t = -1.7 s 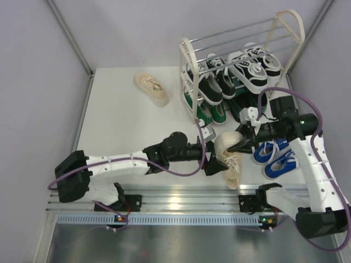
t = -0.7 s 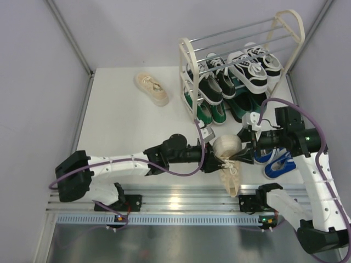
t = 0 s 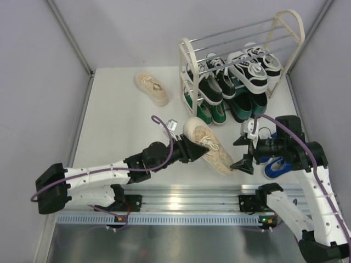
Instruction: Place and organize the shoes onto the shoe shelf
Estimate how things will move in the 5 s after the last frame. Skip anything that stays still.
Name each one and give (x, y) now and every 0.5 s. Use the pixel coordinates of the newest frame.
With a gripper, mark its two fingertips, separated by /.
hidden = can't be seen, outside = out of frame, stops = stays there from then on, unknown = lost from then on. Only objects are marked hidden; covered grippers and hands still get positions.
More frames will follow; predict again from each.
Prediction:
beige sneaker: (208, 145) (209, 142) (210, 139) (217, 126) (229, 91) (227, 47) (221, 31) (215, 37) (210, 41) (207, 45) (207, 47)
robot's left gripper: (203, 149)/(208, 148) (202, 146)/(206, 144) (200, 145)/(205, 143) (180, 136)/(187, 134) (150, 139)/(160, 138) (149, 141)/(159, 140) (149, 143)/(160, 141) (149, 146)/(157, 143) (149, 146)/(157, 143) (149, 146)/(158, 143) (151, 144)/(162, 141)
robot's right gripper: (230, 165)/(233, 144) (224, 154)/(228, 139) (222, 145)/(222, 145) (233, 125)/(233, 125) (249, 85)/(249, 85) (245, 38)/(246, 38) (230, 27)/(230, 27) (226, 30)/(226, 31) (220, 35)/(221, 35) (216, 37)/(218, 40) (229, 26)/(239, 34)

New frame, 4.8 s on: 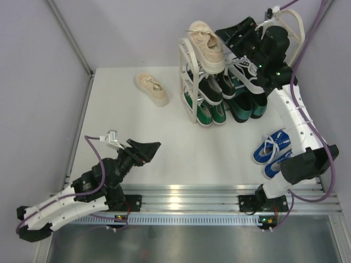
beige sneaker: (152, 89) (152, 89) (152, 89) (152, 89) (160, 104) (174, 129) (194, 153) (220, 154) (235, 145) (237, 151) (238, 160)
robot's left gripper: (150, 146)/(159, 142) (150, 131)/(165, 127) (143, 110)/(154, 100) (149, 99)/(158, 91) (152, 97)/(152, 97) (160, 131)/(160, 131) (181, 166)/(181, 166) (205, 162)/(205, 162) (221, 155)/(221, 155) (206, 149)/(217, 161) (222, 156)/(230, 172)
robot's right gripper: (217, 31)/(224, 39) (244, 70)/(263, 58) (233, 147)/(243, 129) (233, 152)/(242, 133) (233, 152)/(244, 133) (234, 149)/(243, 131) (233, 144)/(242, 127) (239, 126)/(255, 124) (235, 129)/(245, 130) (235, 135)/(239, 131) (228, 149)/(228, 142)

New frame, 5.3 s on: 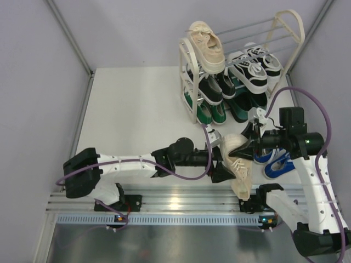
beige sneaker: (238, 165) (236, 163) (212, 147) (207, 140) (211, 137) (214, 137) (235, 107) (246, 41) (244, 24) (238, 28) (233, 36)
robot's left gripper: (230, 159)/(236, 175) (233, 164)/(236, 170) (208, 155)/(213, 157) (206, 148)/(210, 147) (211, 145)/(215, 144) (202, 144)/(208, 142) (169, 143)/(174, 144) (160, 152)/(168, 152) (158, 152)/(167, 153) stops
robot's right gripper: (228, 153)/(228, 145) (228, 151)/(228, 143) (231, 156)/(239, 135) (230, 155)/(235, 139) (228, 144)/(230, 138) (234, 132)/(234, 131) (260, 99)/(261, 98) (271, 29)/(272, 29) (263, 17)/(264, 17) (252, 26)/(253, 26) (245, 31)/(247, 32)

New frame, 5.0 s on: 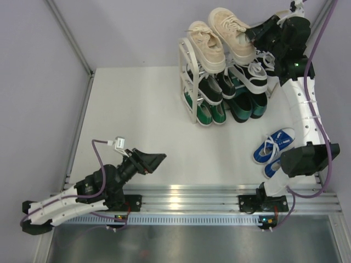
beige sneaker: (233, 36) (233, 41) (233, 41) (232, 41) (231, 41) stops
robot's left gripper: (156, 154)/(165, 154) (157, 155)/(165, 155) (156, 155)/(165, 155) (157, 155)/(165, 156) (156, 155)/(164, 156) (157, 156)/(165, 156) (156, 155)/(164, 156) (160, 158)/(172, 161) (170, 161)/(182, 163) (176, 160)/(187, 161) (177, 159)/(187, 160)
robot's right gripper: (245, 31)/(247, 32) (240, 27)/(251, 33) (241, 39)/(264, 32) (229, 54)/(246, 48) (229, 54)/(243, 48) (226, 55)/(242, 48) (240, 61)/(263, 47) (268, 132)/(289, 121) (283, 154)/(302, 151) (273, 150)/(289, 144) (279, 144)/(279, 144)

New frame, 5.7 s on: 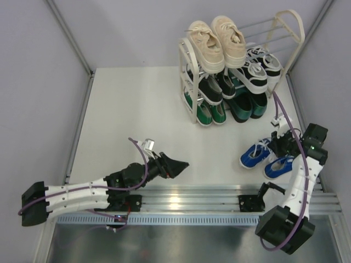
blue sneaker with white laces: (262, 151) (257, 156) (257, 156) (257, 156) (256, 156) (247, 159) (216, 170) (210, 154) (219, 145) (228, 145) (236, 157)
robot's left gripper: (179, 162)/(188, 163) (176, 166)/(185, 167) (181, 168)/(192, 170) (225, 156)/(238, 165) (237, 154)/(246, 161) (230, 162)/(230, 162) (202, 169)/(202, 169) (193, 159)/(193, 159) (203, 149)/(203, 149) (211, 148)/(211, 148) (202, 152)/(211, 167)
robot's right gripper: (268, 145)/(269, 145) (259, 155)/(273, 147) (250, 157)/(263, 148) (259, 147)/(278, 137) (266, 143)/(286, 137) (264, 144)/(283, 137) (247, 144)/(260, 135) (238, 133)/(248, 128) (233, 128)/(243, 131) (232, 125)/(234, 126) (235, 142)/(236, 137)

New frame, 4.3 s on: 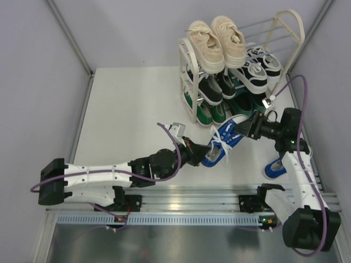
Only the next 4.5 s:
blue sneaker with white laces: (225, 141) (234, 153) (232, 167) (229, 170) (224, 165) (216, 157) (207, 150) (209, 147) (223, 127) (255, 59)
robot's left gripper: (210, 146)/(210, 146) (206, 152)/(216, 162) (211, 161)/(219, 179) (222, 163)/(230, 179) (220, 167)/(222, 170) (201, 158)/(204, 158) (201, 152)/(203, 151) (202, 148)/(205, 147) (186, 144)/(189, 147) (169, 149)/(177, 154)
robot's right gripper: (230, 128)/(235, 130) (237, 130)/(240, 126) (226, 156)/(226, 150) (224, 157)/(224, 151) (226, 160)/(227, 139) (227, 168)/(229, 145) (221, 162)/(224, 144) (221, 147)/(222, 147) (239, 134)/(239, 133) (268, 57)/(269, 56)

